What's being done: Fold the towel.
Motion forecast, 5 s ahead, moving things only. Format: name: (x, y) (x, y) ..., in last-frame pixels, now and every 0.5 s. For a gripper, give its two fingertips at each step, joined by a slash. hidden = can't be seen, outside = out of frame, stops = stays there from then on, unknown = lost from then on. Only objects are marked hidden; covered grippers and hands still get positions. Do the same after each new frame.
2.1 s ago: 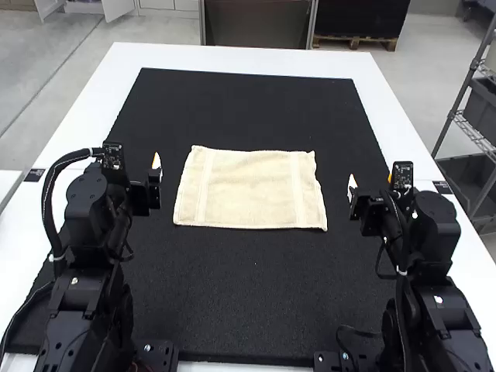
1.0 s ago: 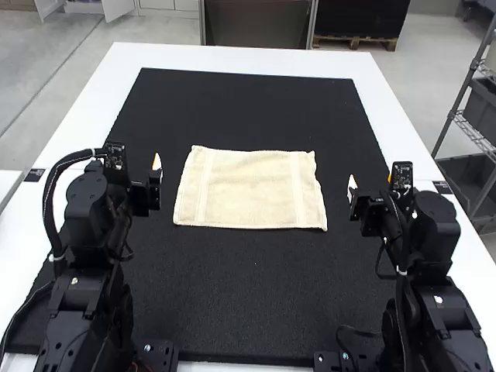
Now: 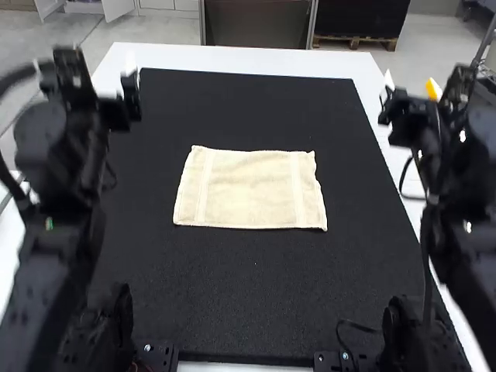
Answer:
robot's left gripper: (81, 57)/(130, 55) (114, 84)/(152, 82) (116, 106)/(151, 100) (141, 128)/(173, 129) (160, 143)/(187, 146) (173, 149)/(197, 151) (179, 136)/(202, 140) (186, 142)/(209, 146) (184, 142)/(207, 146) (182, 145)/(205, 149) (178, 146)/(201, 149)
robot's right gripper: (388, 74)/(431, 78) (365, 89)/(401, 91) (360, 122)/(395, 118) (349, 127)/(381, 120) (326, 150)/(352, 144) (317, 151)/(340, 145) (310, 138)/(333, 133) (306, 149)/(328, 145) (303, 150)/(325, 146) (296, 149)/(317, 145) (296, 151)/(316, 147)

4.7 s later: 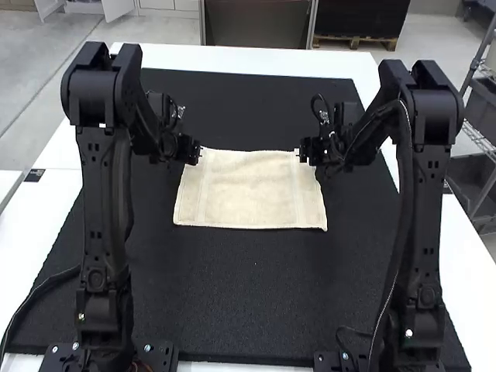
cream towel: (250, 189) (250, 189) (250, 189) (250, 189) (250, 188) (250, 186) (250, 185) (250, 185) (250, 187) (250, 192) (250, 199)
robot's left gripper: (179, 146)/(202, 149) (178, 147)/(201, 150) (179, 151)/(199, 154) (190, 150)/(190, 150) (191, 151)/(191, 151) (192, 145)/(192, 145) (189, 148)/(189, 148) (186, 143)/(186, 143) (181, 150)/(181, 150) (179, 157)/(179, 157) (179, 172)/(179, 172)
robot's right gripper: (296, 149)/(317, 145) (295, 154)/(316, 151) (301, 154)/(313, 152) (306, 154)/(311, 153) (308, 153)/(308, 153) (307, 146)/(307, 146) (314, 142)/(314, 142) (315, 144)/(315, 144) (317, 149)/(317, 149) (319, 159)/(319, 159) (322, 176)/(322, 176)

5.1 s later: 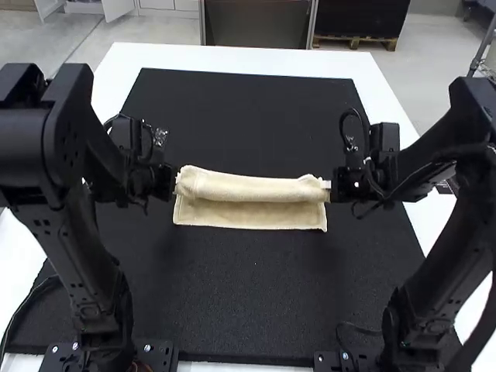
cream towel: (250, 201) (250, 206) (250, 208) (251, 209) (251, 209) (250, 209) (250, 209) (250, 209) (248, 207) (239, 206) (231, 205)
robot's left gripper: (179, 176)/(179, 176) (178, 187)/(178, 187) (178, 196)/(179, 196) (165, 187)/(186, 195) (158, 176)/(186, 185) (150, 173)/(179, 180) (150, 173)/(179, 180) (151, 173)/(179, 180) (150, 176)/(178, 183) (141, 171)/(170, 176) (111, 171)/(143, 171)
robot's right gripper: (323, 180)/(323, 180) (324, 193)/(324, 193) (324, 196)/(325, 196) (315, 193)/(337, 187) (316, 199)/(339, 194) (314, 205)/(336, 200) (305, 205)/(326, 199) (315, 200)/(315, 200) (313, 190)/(313, 190) (296, 179)/(296, 179) (262, 174)/(262, 174)

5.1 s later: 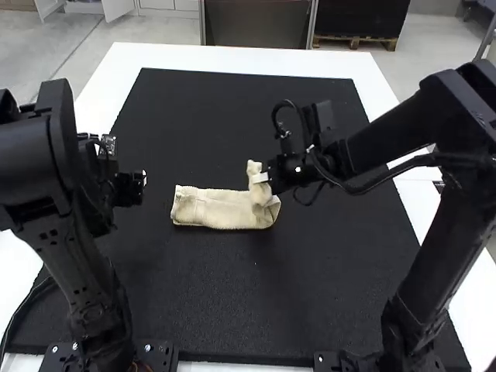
cream towel: (229, 205) (223, 206) (219, 206) (215, 205) (213, 205) stops
robot's left gripper: (110, 173)/(143, 172) (110, 169)/(143, 169) (109, 165)/(142, 165) (109, 161)/(143, 162) (110, 163)/(144, 163) (111, 163)/(144, 164) (111, 163)/(144, 164) (111, 163)/(144, 163) (111, 163)/(144, 164) (112, 164)/(145, 164) (113, 170)/(146, 169)
robot's right gripper: (255, 174)/(255, 174) (236, 186)/(236, 186) (224, 187)/(224, 187) (211, 183)/(211, 183) (203, 182)/(203, 182) (192, 187)/(200, 180) (184, 181)/(192, 174) (185, 177)/(185, 177) (197, 171)/(197, 171) (203, 180)/(203, 180) (197, 189)/(197, 189)

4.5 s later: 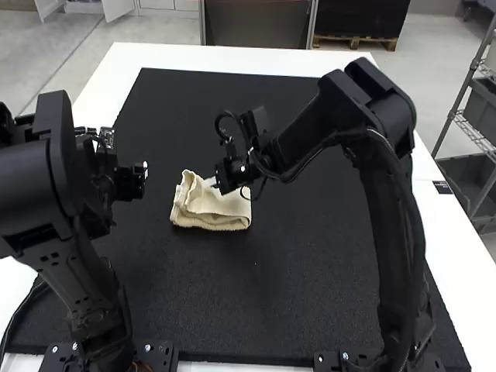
robot's left gripper: (112, 164)/(145, 164) (113, 170)/(146, 169) (113, 170)/(146, 169) (113, 169)/(146, 169) (113, 169)/(146, 169) (114, 169)/(147, 168) (114, 166)/(147, 165) (121, 152)/(153, 153) (119, 132)/(152, 133) (124, 105)/(158, 109) (118, 71)/(157, 79)
robot's right gripper: (203, 180)/(203, 180) (197, 189)/(197, 189) (186, 185)/(186, 185) (187, 183)/(187, 183) (191, 184)/(191, 184) (194, 204)/(194, 204) (194, 198)/(194, 198) (215, 124)/(215, 124) (255, 87)/(255, 87) (316, 45)/(316, 45) (348, 60)/(348, 60)

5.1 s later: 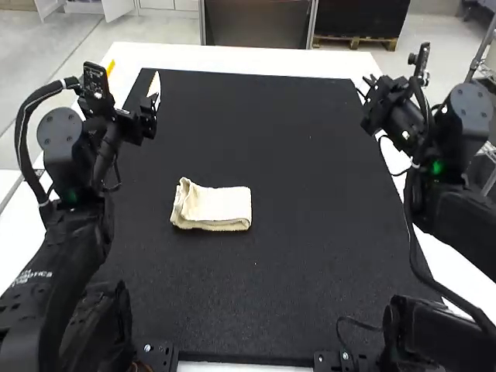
robot's left gripper: (116, 66)/(157, 76) (117, 73)/(161, 88) (111, 76)/(155, 90) (111, 76)/(155, 89) (111, 83)/(155, 95) (115, 105)/(156, 112) (125, 137)/(164, 145) (128, 156)/(166, 165) (114, 160)/(153, 162) stops
robot's right gripper: (351, 65)/(351, 65) (351, 79)/(378, 68) (364, 64)/(393, 50) (381, 51)/(412, 38) (393, 54)/(428, 51) (391, 90)/(431, 80) (389, 111)/(428, 104) (371, 143)/(411, 134) (379, 164)/(417, 168) (369, 172)/(405, 176) (357, 173)/(392, 173)

